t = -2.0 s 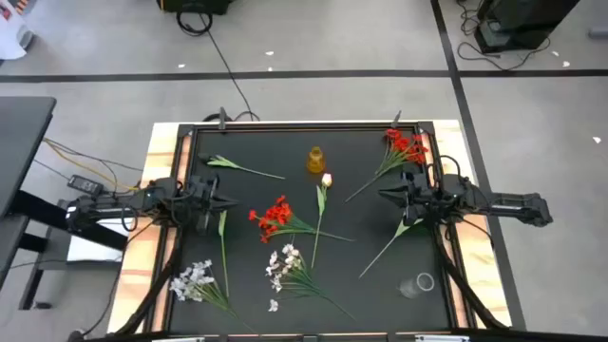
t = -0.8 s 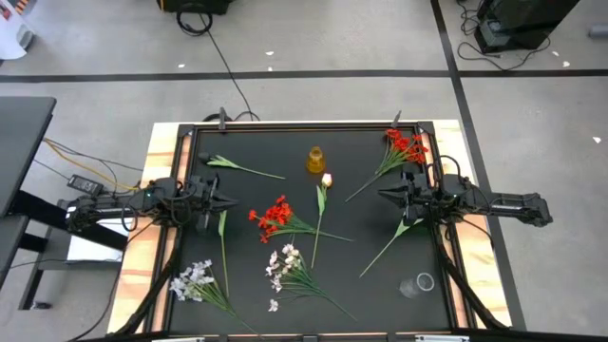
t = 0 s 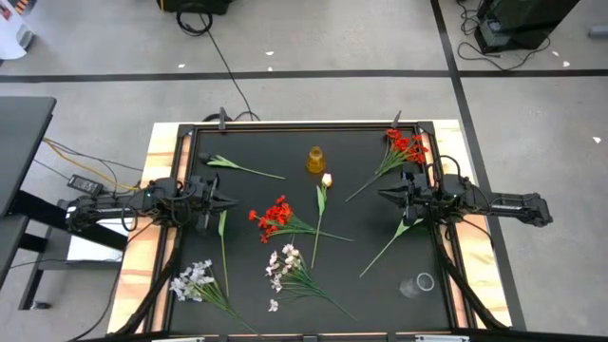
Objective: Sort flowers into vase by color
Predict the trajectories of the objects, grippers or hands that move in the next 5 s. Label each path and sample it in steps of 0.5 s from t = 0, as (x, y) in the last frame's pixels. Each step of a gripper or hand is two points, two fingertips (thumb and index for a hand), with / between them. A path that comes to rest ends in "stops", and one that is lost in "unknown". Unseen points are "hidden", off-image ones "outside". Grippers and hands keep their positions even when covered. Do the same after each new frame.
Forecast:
robot's left gripper: (238, 206)/(238, 207) (238, 206)/(238, 207) (236, 201)/(236, 202) (236, 183)/(236, 184) (240, 182)/(240, 182) (242, 176)/(242, 177) (243, 157)/(246, 163) (254, 151)/(259, 158) (253, 142)/(259, 150) (252, 146)/(258, 154) (252, 147)/(258, 155)
robot's right gripper: (379, 192)/(379, 189) (379, 192)/(379, 189) (389, 173)/(389, 171) (394, 155)/(394, 154) (382, 153)/(382, 153) (372, 145)/(371, 146) (363, 147)/(363, 148) (351, 149)/(353, 155) (365, 163)/(375, 169) (371, 172)/(382, 178) (378, 168)/(388, 174)

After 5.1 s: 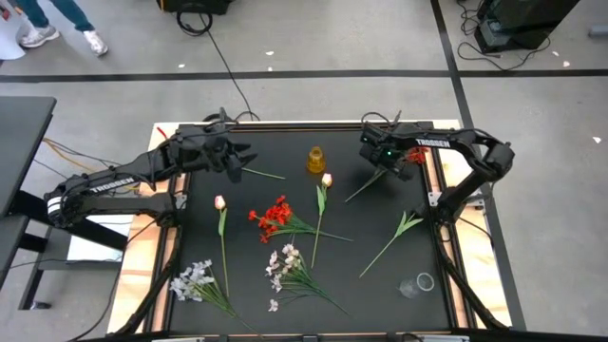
red flower bunch: (395, 158) (394, 157) (389, 155) (380, 146) (374, 126) (369, 106) (413, 131) (457, 156) (478, 199) (467, 258) (515, 261)
hand on the left: outside outside outside (34, 36)/(32, 43) (100, 33)/(97, 40) (166, 30)/(161, 36) outside outside outside outside (202, 9)/(199, 13)
robot's left gripper: (252, 147)/(257, 156) (250, 146)/(255, 155) (250, 133)/(255, 146) (254, 125)/(255, 143) stops
robot's right gripper: (377, 167)/(387, 173) (378, 168)/(388, 173) (381, 169)/(382, 169) (368, 158)/(370, 159) (362, 142)/(363, 143) (359, 126)/(359, 125) (373, 146)/(373, 143) (426, 173)/(425, 171) (449, 224)/(447, 223) (443, 268)/(441, 267) (482, 274)/(479, 273)

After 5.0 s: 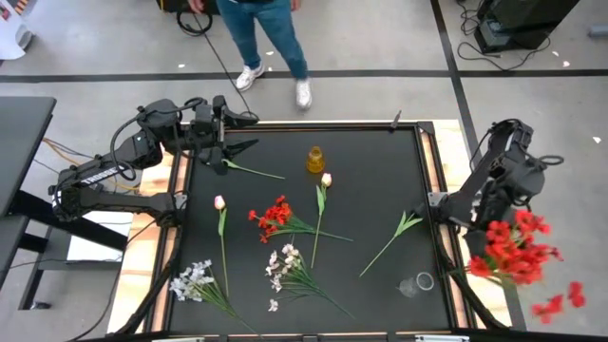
red flower bunch: (515, 261) (527, 273) (527, 279) (506, 276) (486, 279) (472, 281) (458, 282) (444, 288) (419, 291) (415, 283) (415, 284)
hand on the left: (202, 9)/(199, 13) (233, 9)/(230, 14) (251, 9)/(249, 14) outside outside outside outside outside outside outside outside
hand on the right: (292, 7)/(295, 11) (324, 17)/(327, 23) (339, 18)/(343, 23) (330, 4)/(333, 8) outside outside outside outside outside outside outside
robot's right gripper: (482, 274)/(479, 273) (516, 286)/(514, 285) (501, 293)/(499, 292) (472, 284)/(470, 283) (458, 286)/(454, 284) (455, 288)/(443, 282) (458, 289)/(442, 282) (457, 289)/(435, 278) (465, 280)/(444, 270) (446, 252)/(429, 237) (388, 218)/(386, 203)

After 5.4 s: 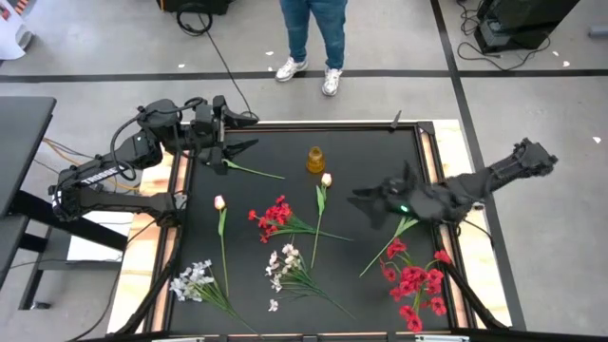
black tulip: (398, 235) (398, 235) (398, 235) (398, 234) (397, 233) (394, 232) (386, 229) (376, 226) (366, 219) (361, 215) (358, 213)
robot's right gripper: (348, 196)/(353, 189) (345, 166)/(357, 165) (368, 196)/(382, 197) (386, 224)/(401, 227) (390, 230)/(402, 235) (391, 229)/(399, 233) (391, 228)/(393, 228) (380, 221)/(381, 221) (367, 209)/(368, 209) (364, 209)/(365, 209) (360, 208)/(361, 208)

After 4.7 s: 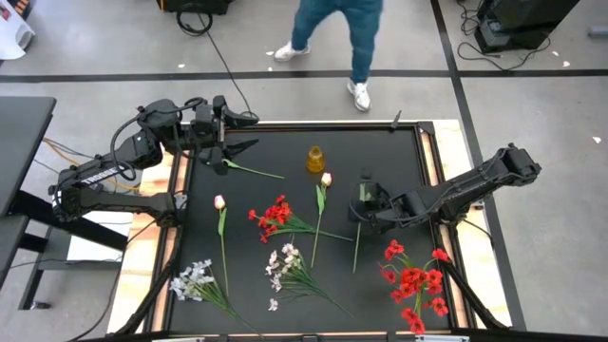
black tulip: (360, 215) (357, 212) (353, 197) (390, 187) (434, 207) (444, 229) (454, 251) (444, 255) (440, 256) (435, 256) (430, 257)
hand on the left: outside (383, 11)/(378, 18) (430, 60)/(426, 66) (443, 88)/(438, 94) (475, 96)/(470, 102) (490, 88)/(485, 95) (505, 81)/(500, 87) (494, 57)/(489, 63) (510, 60)/(505, 66) (552, 113)/(546, 120) (578, 145)/(571, 152)
hand on the right: outside outside outside outside (536, 119)/(540, 123) (542, 123)/(546, 129) (548, 127)/(553, 134) (532, 99)/(538, 106) (549, 105)/(556, 113) outside outside
robot's right gripper: (361, 209)/(362, 209) (358, 206)/(359, 206) (351, 201)/(352, 201) (388, 195)/(388, 195) (430, 224)/(430, 224) (453, 252)/(453, 252) (447, 260)/(447, 260) (440, 263)/(439, 262) (437, 267)/(432, 262) (438, 269)/(428, 260) (435, 263)/(427, 254)

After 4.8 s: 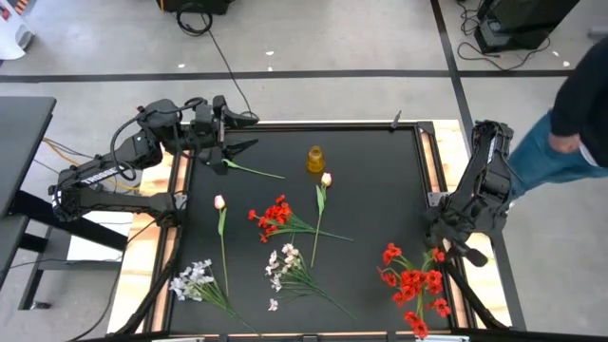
hand on the left: (578, 145)/(571, 152) outside (576, 219)/(560, 226) outside outside outside outside outside outside (417, 17)/(413, 24) (435, 16)/(431, 23)
hand on the right: outside outside outside outside outside outside outside outside outside (464, 35)/(470, 40) (472, 47)/(479, 54)
robot's left gripper: (258, 123)/(257, 141) (258, 123)/(257, 141) (258, 123)/(257, 141) (258, 123)/(257, 141) (258, 123)/(257, 141) (258, 123)/(257, 141) (258, 123)/(257, 141) (258, 123)/(258, 141) (257, 119)/(259, 132) (237, 149)/(242, 161) (246, 157)/(245, 168)
robot's right gripper: (436, 265)/(427, 256) (430, 244)/(424, 235) (415, 214)/(413, 205) (406, 199)/(406, 192) (380, 199)/(381, 193) (349, 188)/(350, 183) (350, 161)/(353, 159) (350, 158)/(353, 157) (353, 140)/(356, 140) (352, 139)/(356, 138) (345, 149)/(348, 148)

